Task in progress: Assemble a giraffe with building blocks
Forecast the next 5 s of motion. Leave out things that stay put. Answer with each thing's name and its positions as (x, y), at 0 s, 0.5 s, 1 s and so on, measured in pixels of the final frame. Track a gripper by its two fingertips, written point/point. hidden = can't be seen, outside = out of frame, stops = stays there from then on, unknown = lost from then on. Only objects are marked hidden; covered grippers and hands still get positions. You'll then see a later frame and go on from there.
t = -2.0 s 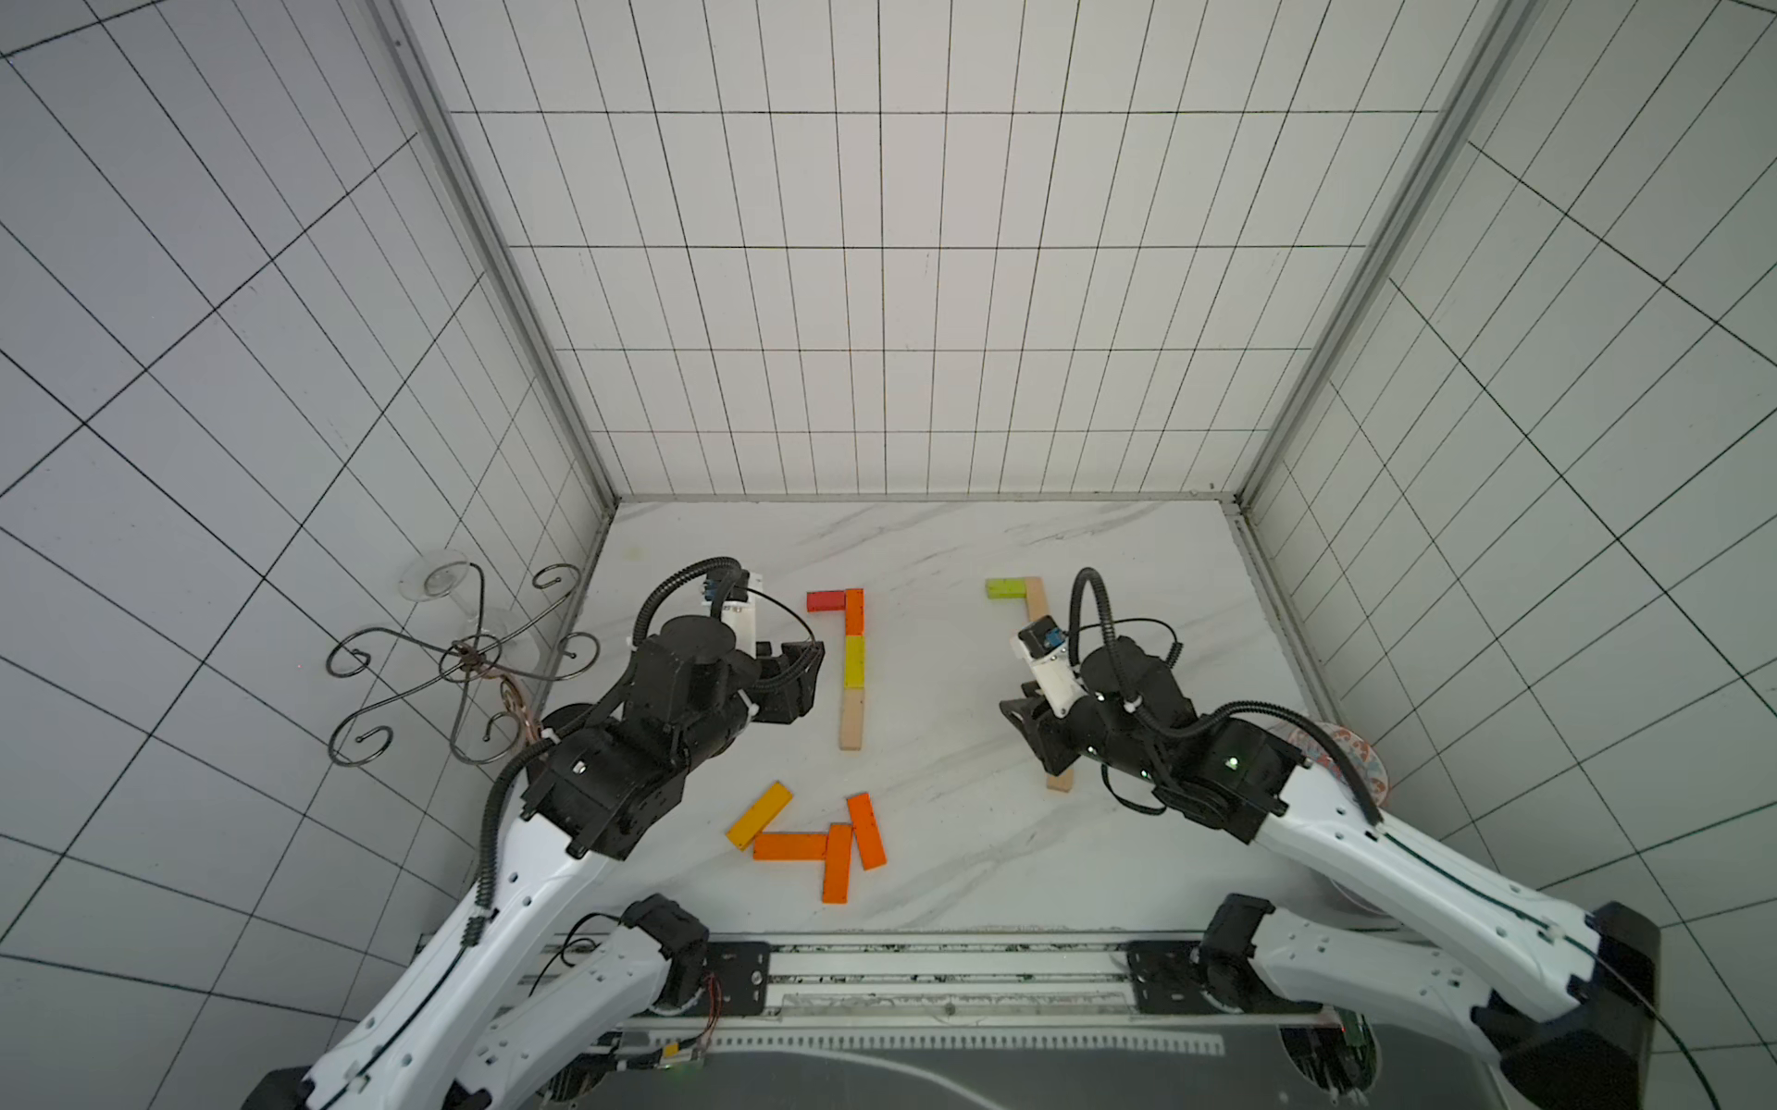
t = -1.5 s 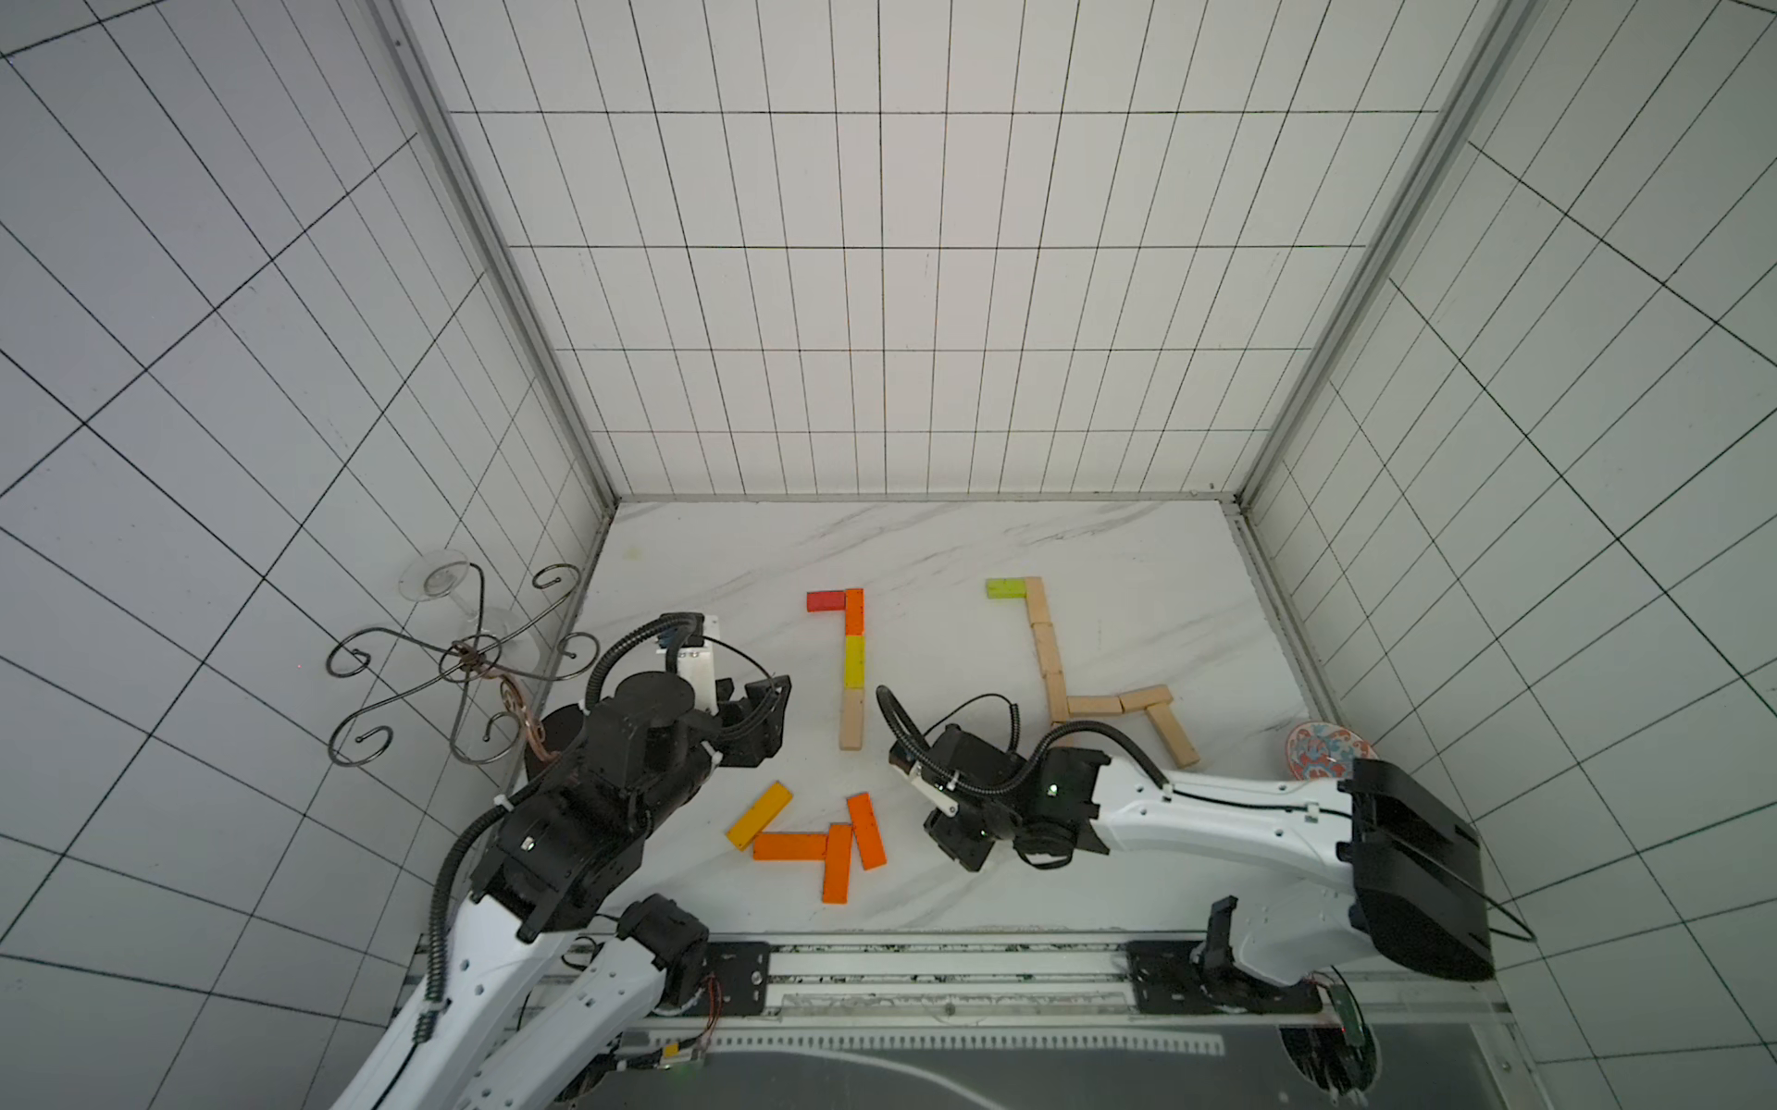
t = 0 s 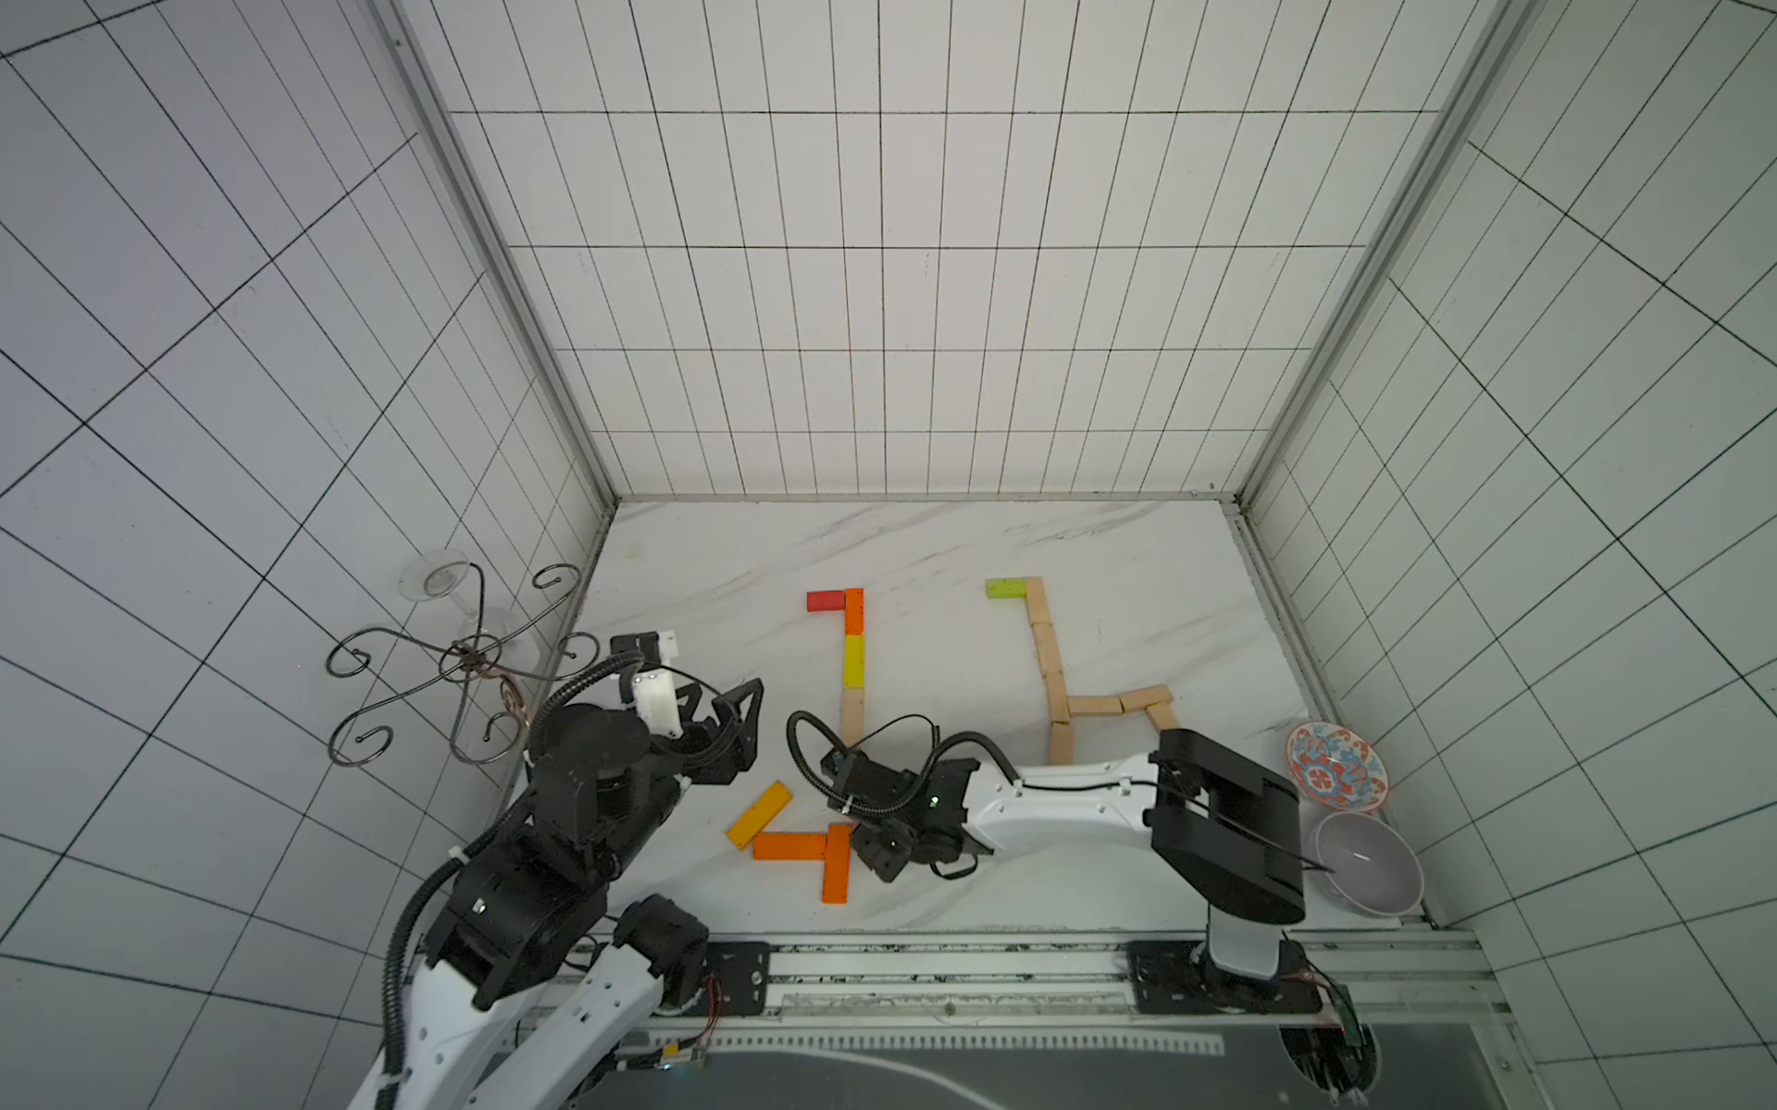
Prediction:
orange block: hidden (897, 805) (952, 744) (945, 758) (918, 741) (902, 730) (899, 737) (896, 737) (894, 735) (894, 735) hidden
robot's left gripper: (702, 687)/(759, 684) (728, 682)/(783, 680) (779, 674)/(830, 673) (764, 679)/(814, 675) (762, 683)/(812, 679) (759, 685)/(809, 679) (758, 685)/(808, 680) (757, 686)/(807, 681) (757, 686)/(807, 681) (752, 689)/(803, 684) (710, 675)/(765, 667)
robot's right gripper: (864, 846)/(883, 824) (907, 811)/(916, 790) (961, 751)/(965, 730) (955, 763)/(955, 744) (925, 745)/(924, 726) (908, 741)/(907, 720) (904, 752)/(904, 733) (898, 749)/(898, 730) (899, 752)/(899, 727) (895, 752)/(898, 705) (860, 717)/(886, 678)

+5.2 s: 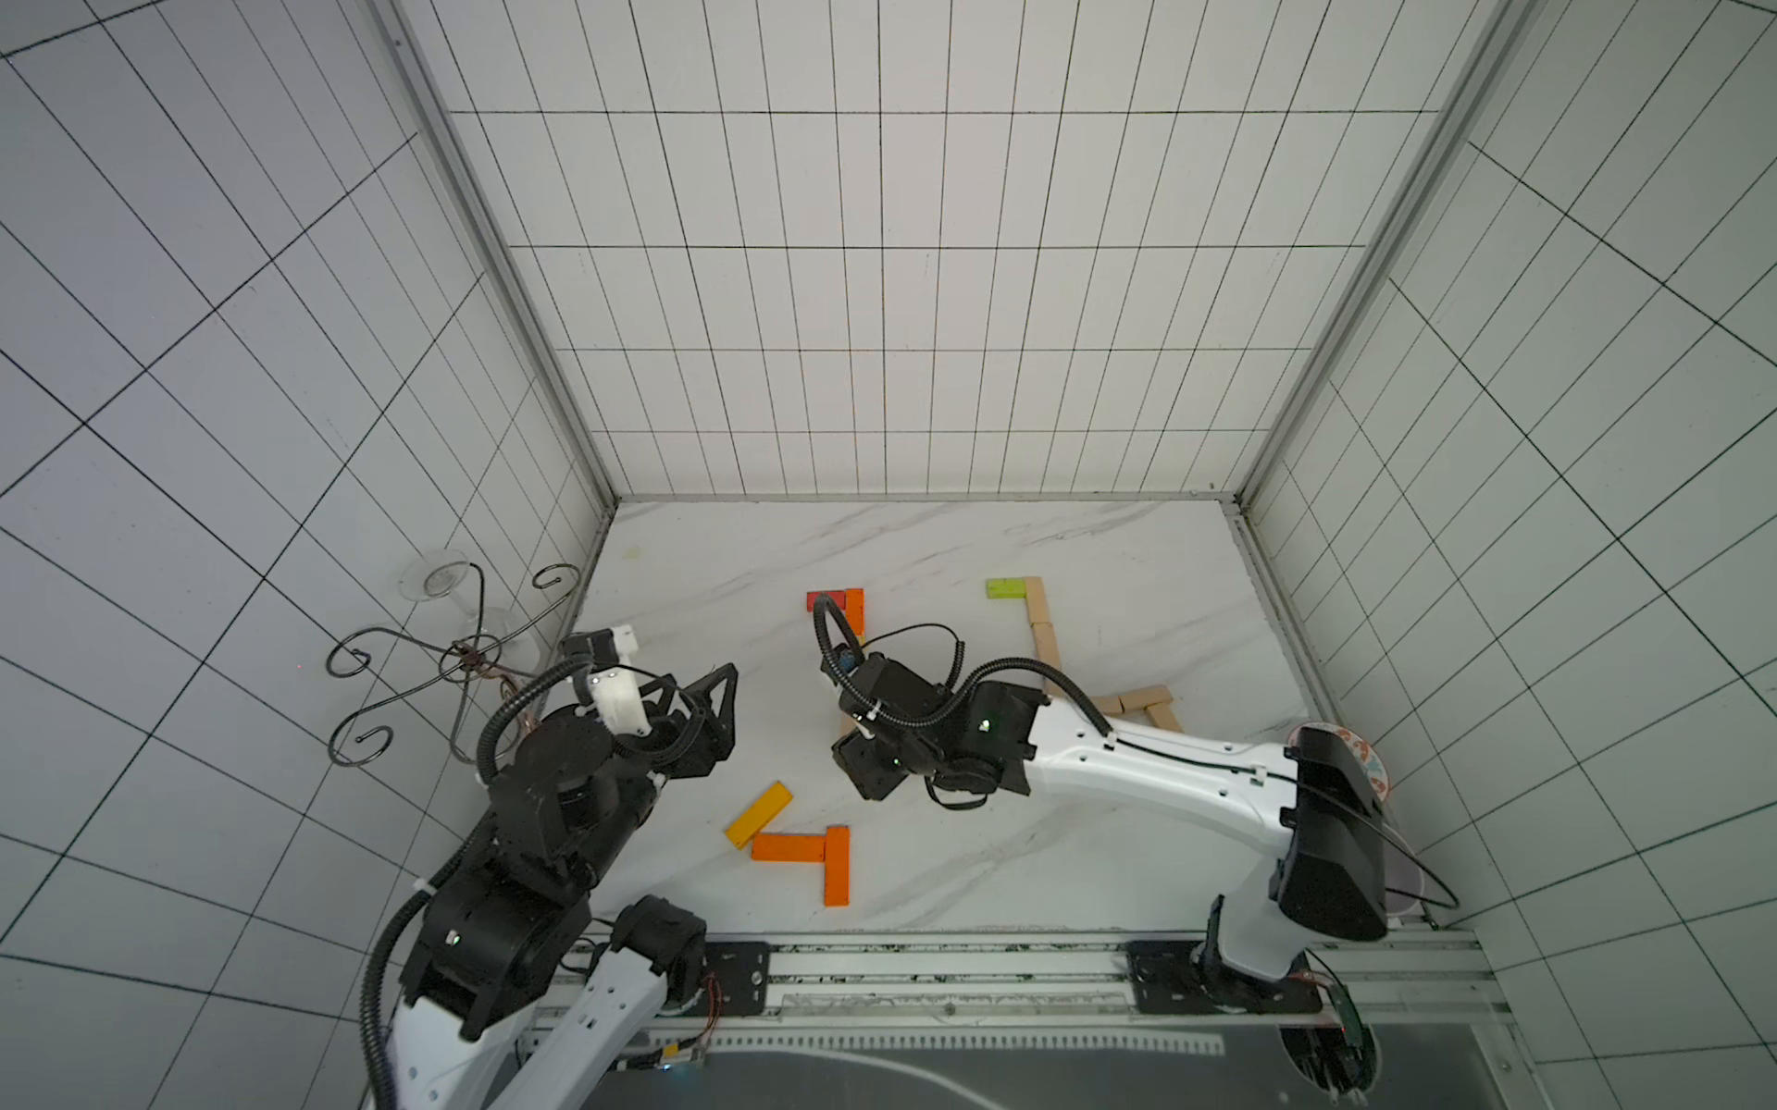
orange block: (836, 863) hidden hidden hidden (910, 730) (947, 668) (968, 677) (976, 699) (975, 719) (968, 737) (966, 741)
robot's left gripper: (677, 677)/(734, 668) (670, 715)/(726, 703) (671, 725)/(726, 714) (672, 727)/(727, 716) (711, 710)/(763, 699) (769, 690)/(813, 685) (795, 694)/(835, 690) stops
robot's right gripper: (839, 755)/(875, 725) (837, 884)/(876, 857) (821, 885)/(862, 860) (846, 870)/(864, 858) (925, 732)/(937, 714) (943, 673)/(953, 655) (972, 668)/(980, 649) (984, 703)/(986, 684) (980, 724)/(982, 706) (972, 744)/(972, 725) (969, 749)/(969, 725)

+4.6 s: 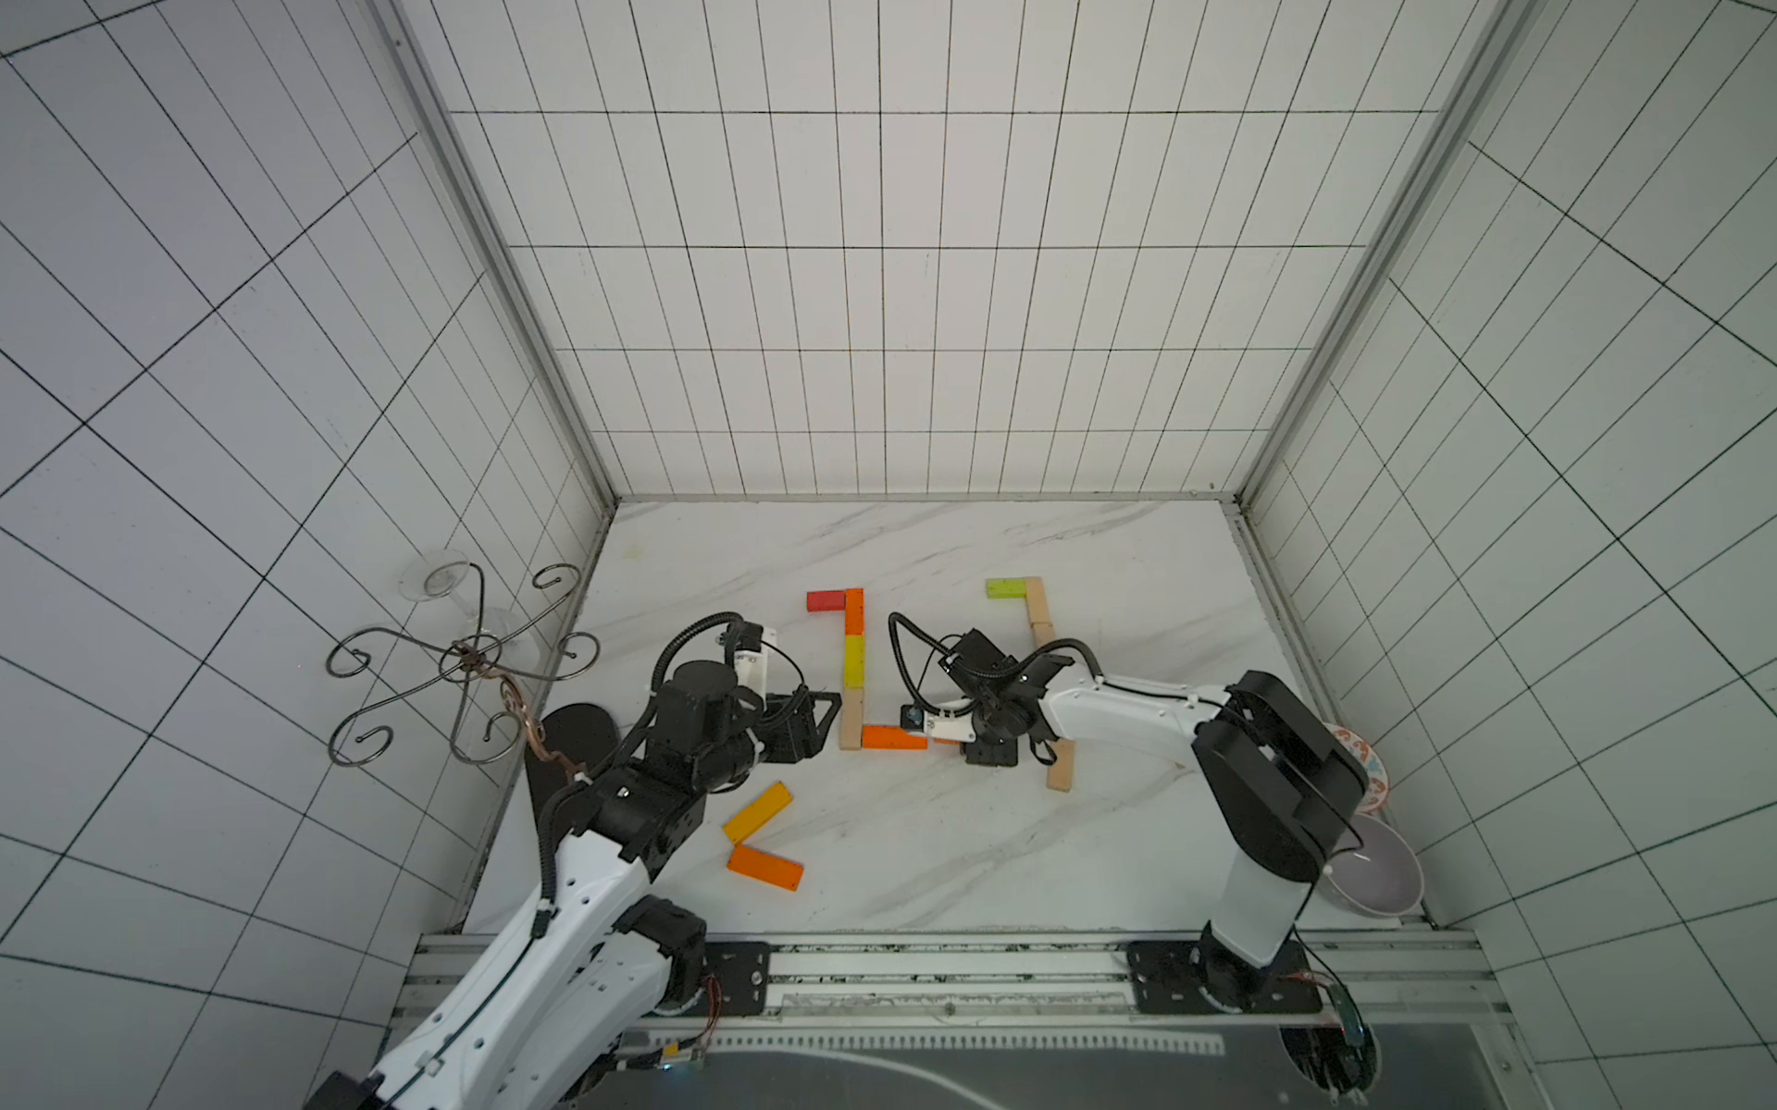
robot's left gripper: (797, 700)/(839, 699) (798, 699)/(839, 699) (798, 699)/(839, 699) (797, 699)/(839, 699) (797, 699)/(839, 699) (797, 699)/(839, 699) (792, 701)/(837, 700) (765, 698)/(809, 693) (668, 686)/(718, 676) (652, 708)/(704, 698) (649, 712)/(704, 702)
robot's right gripper: (971, 747)/(971, 724) (968, 748)/(968, 727) (966, 748)/(966, 729) (964, 750)/(963, 731) (964, 752)/(963, 730) (962, 755)/(961, 727) (961, 753)/(961, 711) (924, 723)/(936, 680) (845, 856)/(867, 814) (788, 874)/(815, 832) (773, 885)/(799, 846)

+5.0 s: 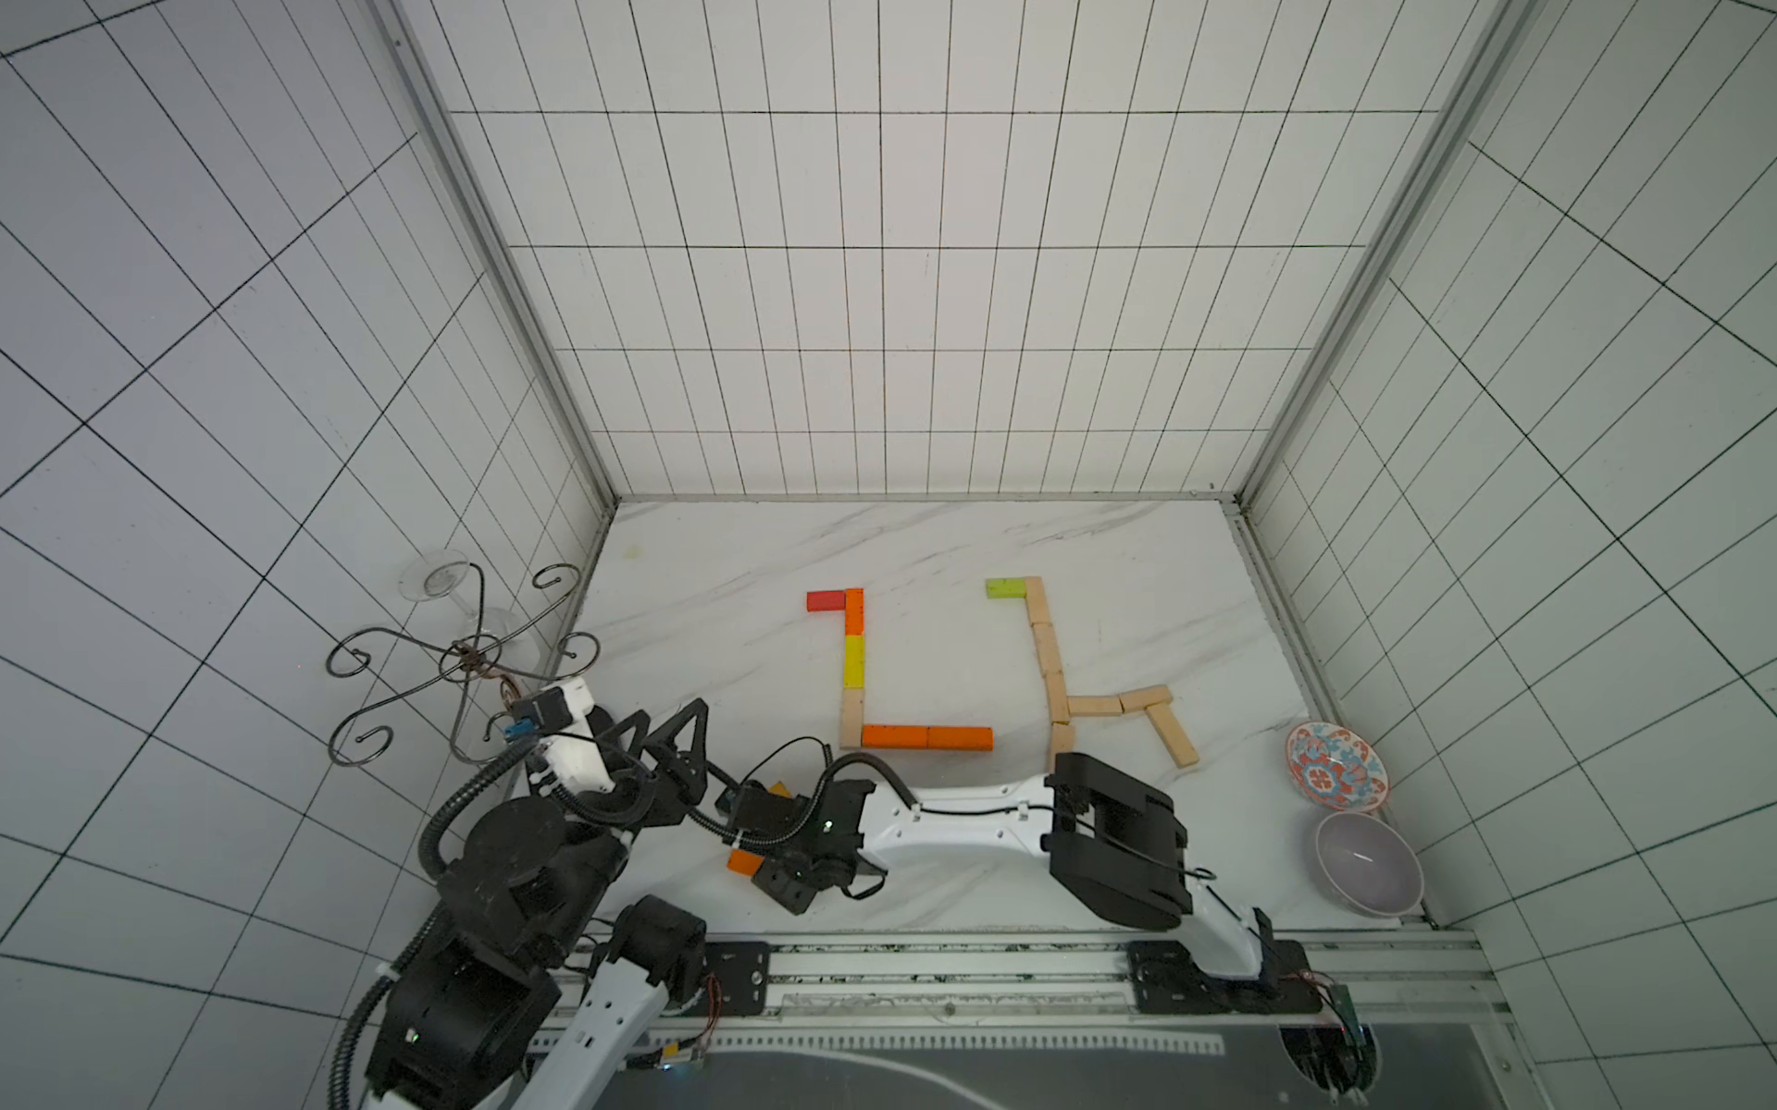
robot's right gripper: (773, 885)/(799, 846) (800, 871)/(814, 854) (839, 836)/(859, 829) (848, 836)/(868, 837) (849, 812)/(869, 815) (840, 811)/(862, 815) (833, 809)/(856, 812) (834, 808)/(856, 810) (836, 802)/(861, 804) (817, 798)/(881, 803) (815, 794)/(886, 798)

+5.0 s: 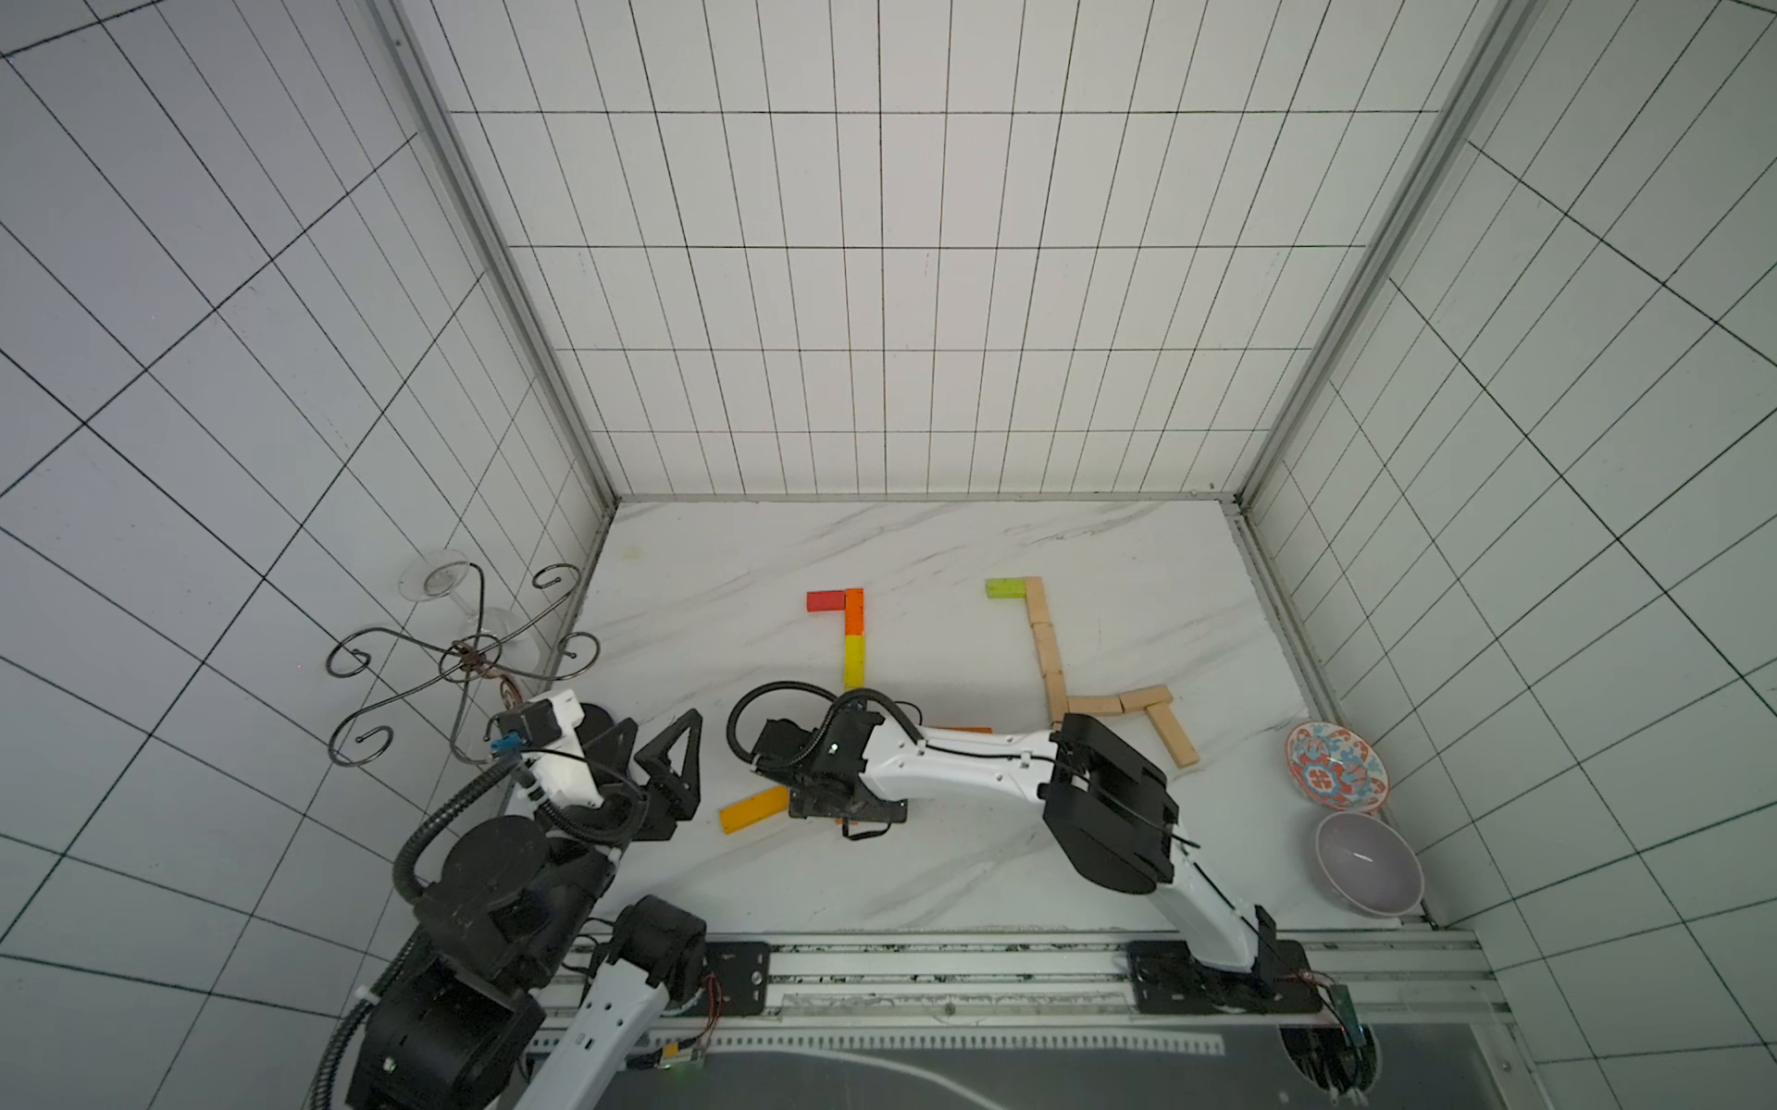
robot's left gripper: (638, 720)/(697, 712) (621, 718)/(681, 708) (688, 701)/(739, 691) (816, 772)/(858, 776) (832, 783)/(873, 791) (837, 774)/(870, 781) (835, 776)/(857, 781) (832, 772)/(865, 780) (827, 709)/(868, 716) (737, 647)/(787, 645) (693, 650)/(746, 645)
robot's right gripper: (815, 794)/(886, 798) (823, 718)/(904, 724) (954, 674)/(1025, 662) (1011, 659)/(1079, 650) (1019, 652)/(1086, 644) (1022, 652)/(1088, 644) (1020, 652)/(1084, 644) (1018, 652)/(1082, 644) (1009, 650)/(1069, 636) (888, 790)/(912, 735) (806, 816)/(806, 754)

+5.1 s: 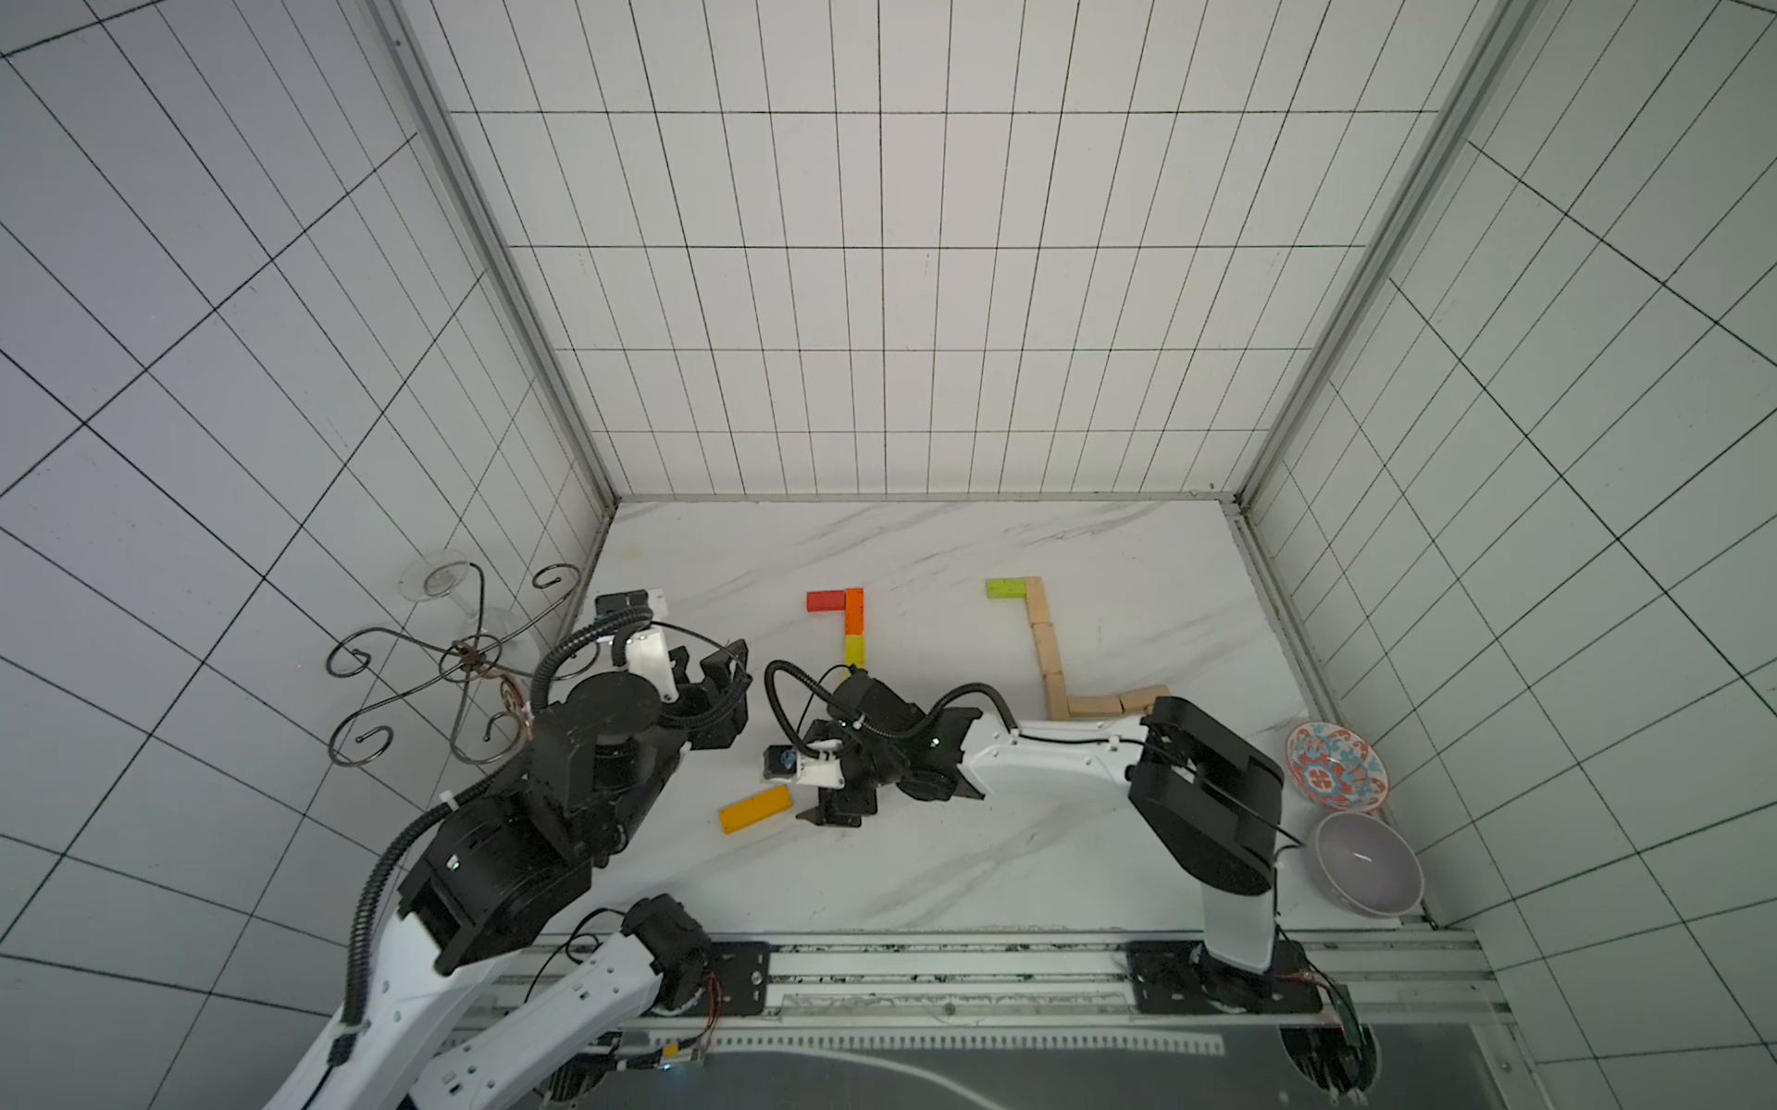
amber yellow block: (755, 808) (755, 808) (755, 805) (736, 763) (900, 702) (981, 774) (1002, 808) (998, 801) (993, 798) stops
robot's left gripper: (690, 651)/(744, 646) (677, 657)/(732, 652) (670, 659)/(725, 653) (667, 656)/(723, 649) (677, 648)/(730, 638) (802, 695)/(845, 696) (819, 707)/(861, 713) (815, 702)/(857, 710) stops
robot's right gripper: (798, 816)/(797, 755) (762, 821)/(758, 764) (753, 818)/(753, 785) (737, 766)/(743, 745) (887, 714)/(905, 702) (981, 790)/(1000, 789) (996, 815)/(1015, 815) (993, 805)/(1012, 807) (969, 811)/(1007, 809) (975, 818)/(999, 816) (972, 811)/(990, 810)

